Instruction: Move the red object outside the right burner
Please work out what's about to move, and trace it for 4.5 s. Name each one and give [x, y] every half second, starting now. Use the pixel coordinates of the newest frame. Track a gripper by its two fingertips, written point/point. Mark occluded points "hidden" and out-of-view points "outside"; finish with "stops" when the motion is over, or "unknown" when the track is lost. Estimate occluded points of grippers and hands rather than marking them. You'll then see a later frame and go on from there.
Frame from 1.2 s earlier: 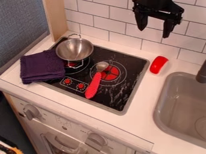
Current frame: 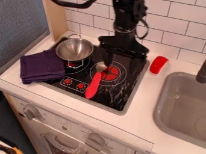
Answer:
red-handled metal spoon: [96, 80] [96, 80] [96, 80] [96, 80] [96, 80] [103, 78] [117, 72] [140, 78] [145, 88] [145, 95]
black robot gripper: [107, 66]/[131, 74] [101, 70]/[122, 76] [96, 74]/[113, 78] [90, 77]/[104, 81] [91, 78]/[101, 81] [98, 76]/[109, 79] [112, 69]/[124, 73] [136, 75]/[148, 79] [141, 86]/[153, 89] [141, 93]/[152, 96]

